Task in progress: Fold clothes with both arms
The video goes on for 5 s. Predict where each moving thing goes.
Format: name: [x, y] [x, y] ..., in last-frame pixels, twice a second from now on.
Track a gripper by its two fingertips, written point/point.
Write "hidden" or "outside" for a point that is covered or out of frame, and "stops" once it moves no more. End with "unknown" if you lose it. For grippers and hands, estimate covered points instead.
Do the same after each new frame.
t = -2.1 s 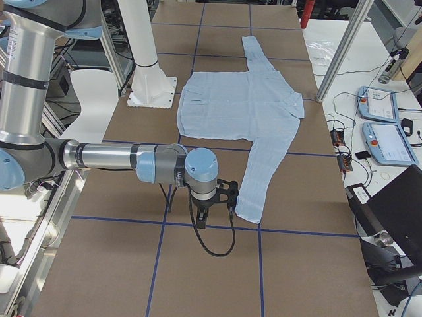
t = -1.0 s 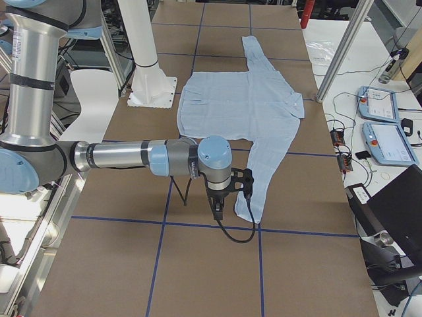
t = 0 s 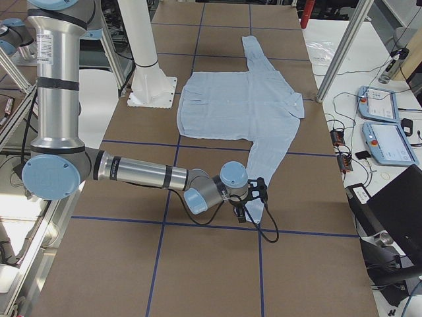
light blue shirt: [247, 116] [247, 116] [247, 116] [247, 116] [247, 116] [247, 115] [247, 113] [246, 110] [244, 105] [243, 102] [243, 102]
robot's right gripper: [239, 197]/[242, 217] [239, 202]/[242, 222] [238, 204]/[241, 223] [237, 208]/[239, 220] [237, 209]/[239, 220] [238, 211]/[239, 214] [243, 196]/[243, 196] [257, 150]/[257, 151] [264, 90]/[264, 91] [261, 74]/[261, 74] [257, 78]/[257, 79]

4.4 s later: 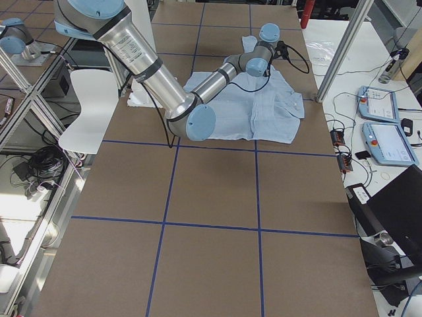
robot's left gripper: outside/[249, 0] outside/[249, 1] outside/[251, 2] outside/[253, 4] [250, 18]/[251, 22] [245, 30]/[247, 35] [247, 33]/[249, 38] [249, 33]/[250, 39] [250, 35]/[251, 39] stops
robot's right gripper: [261, 74]/[261, 74] [258, 78]/[258, 78] [250, 74]/[253, 78] [248, 68]/[253, 77] [255, 74]/[258, 84] [256, 98]/[262, 110] [254, 118]/[261, 133] [253, 125]/[259, 141] stops

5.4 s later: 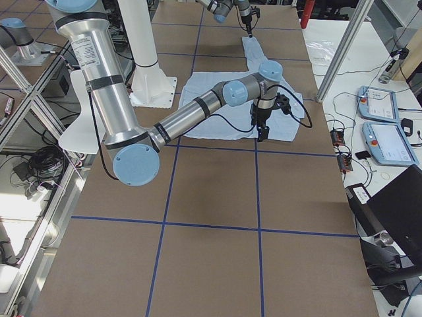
robot's left gripper: [250, 37]/[251, 38] [250, 35]/[250, 39] [250, 36]/[250, 39] [250, 36]/[251, 39] [251, 37]/[251, 39] [252, 37]/[252, 38] [256, 33]/[256, 33] [265, 31]/[265, 31] [271, 37]/[271, 37] [264, 46]/[264, 46] [262, 60]/[262, 60]
robot's right gripper: [253, 126]/[259, 141] [253, 125]/[259, 141] [253, 126]/[259, 141] [253, 126]/[259, 141] [253, 126]/[259, 141] [253, 126]/[259, 142] [249, 134]/[255, 150] [240, 149]/[245, 166] [233, 158]/[237, 176] stops

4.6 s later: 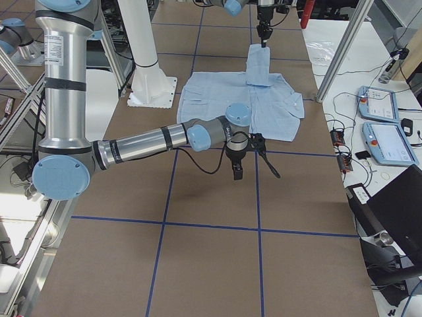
robot's left gripper: [263, 49]/[263, 49] [261, 64]/[261, 64] [258, 87]/[258, 87] [258, 95]/[258, 95] [256, 100]/[256, 100] [254, 100]/[259, 102] [247, 91]/[254, 95] [235, 69]/[239, 73] [226, 52]/[227, 58] stops
robot's right gripper: [233, 161]/[236, 179] [233, 160]/[237, 178] [233, 162]/[237, 180] [233, 164]/[237, 182] [234, 164]/[237, 182] [235, 162]/[238, 180] [234, 153]/[237, 171] [226, 141]/[228, 158] [210, 127]/[209, 141] [196, 124]/[195, 138] [189, 128]/[188, 140]

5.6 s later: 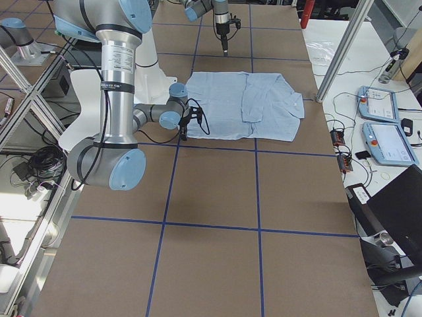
robot's left gripper: [225, 51]/[226, 57] [225, 51]/[226, 57] [225, 51]/[226, 57] [224, 52]/[225, 58] [215, 57]/[216, 62] [197, 66]/[199, 72] [194, 69]/[195, 75] [195, 71]/[196, 76] [194, 73]/[195, 77] stops
robot's right gripper: [186, 131]/[185, 140] [185, 132]/[184, 138] [184, 134]/[184, 136] [186, 132]/[186, 132] [188, 128]/[188, 128] [189, 126]/[189, 126] stops

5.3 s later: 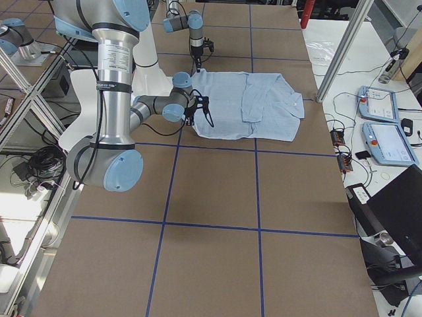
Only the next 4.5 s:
light blue shirt: [244, 106] [246, 105] [249, 105] [249, 105] [250, 105] [253, 105] [258, 104] [263, 104] [266, 104] [268, 104]
robot's left gripper: [199, 72]/[199, 72] [203, 67]/[203, 67] [204, 66]/[204, 66] [204, 64]/[204, 64] [205, 64]/[205, 64] [208, 62]/[208, 62] [223, 55]/[223, 55] [242, 55]/[242, 55] [256, 57]/[256, 57] [265, 60]/[265, 61]
robot's right gripper: [193, 124]/[193, 124] [197, 120]/[197, 120] [202, 119]/[202, 120] [204, 120]/[204, 120] [205, 120]/[205, 120] [209, 119]/[209, 119] [230, 116]/[230, 117] [256, 114]/[256, 114] [274, 115]/[274, 115] [281, 116]/[281, 116]

